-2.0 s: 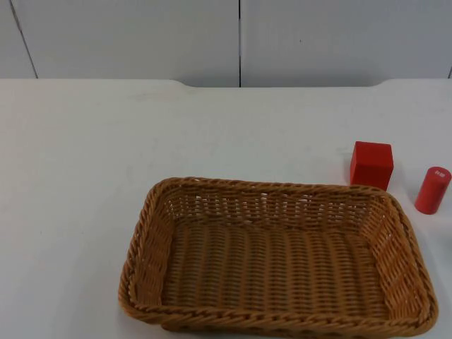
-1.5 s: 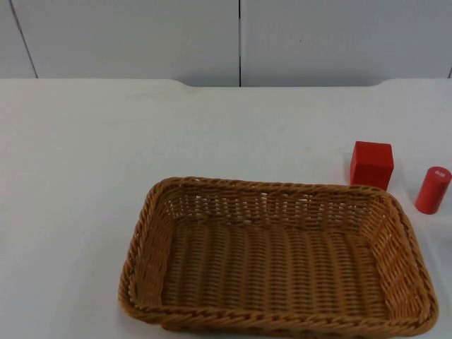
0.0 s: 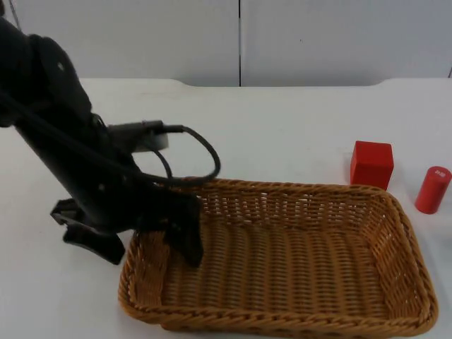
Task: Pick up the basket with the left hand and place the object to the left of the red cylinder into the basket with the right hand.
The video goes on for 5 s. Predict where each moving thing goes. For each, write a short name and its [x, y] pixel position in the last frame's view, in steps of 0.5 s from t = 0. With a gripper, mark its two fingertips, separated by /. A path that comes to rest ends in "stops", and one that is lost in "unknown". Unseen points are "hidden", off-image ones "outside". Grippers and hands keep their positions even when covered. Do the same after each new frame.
brown wicker basket: [277, 258] [284, 260] [263, 243] [199, 220] [150, 212] stops
red cube: [371, 166] [371, 166] [371, 166] [371, 166] [371, 166] [371, 166] [371, 166] [397, 100] [423, 34] [417, 7] [256, 82]
robot's left gripper: [128, 257]/[189, 257] [170, 274]/[186, 272] [160, 273]/[168, 272] [70, 226]/[79, 223] [39, 233]/[47, 230] stops
robot's right gripper: outside outside outside outside outside outside [359, 166]/[374, 135] [364, 176]/[372, 156] [412, 39]/[436, 25] [401, 10]/outside [233, 95]/[258, 70]

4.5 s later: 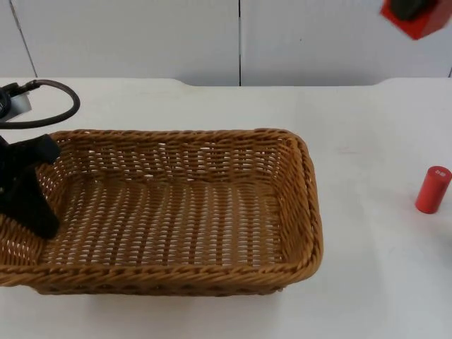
brown wicker basket: [153, 213] [152, 213] [152, 213] [150, 214] [148, 213] [149, 231] [150, 241] stops
red cube: [417, 7] [256, 82] [224, 185] [211, 202] [206, 209] [201, 225] [198, 232] stops
robot's left gripper: [40, 235]/[48, 232] [40, 234]/[48, 231] [40, 234]/[48, 231] [40, 233]/[48, 230] [40, 232]/[48, 229] [44, 250]/[53, 247] [20, 245]/[68, 232] outside outside stops
robot's right gripper: [401, 10]/outside [233, 95]/[258, 70] [205, 200]/[226, 172] [184, 155]/[221, 117] outside outside outside outside outside stops

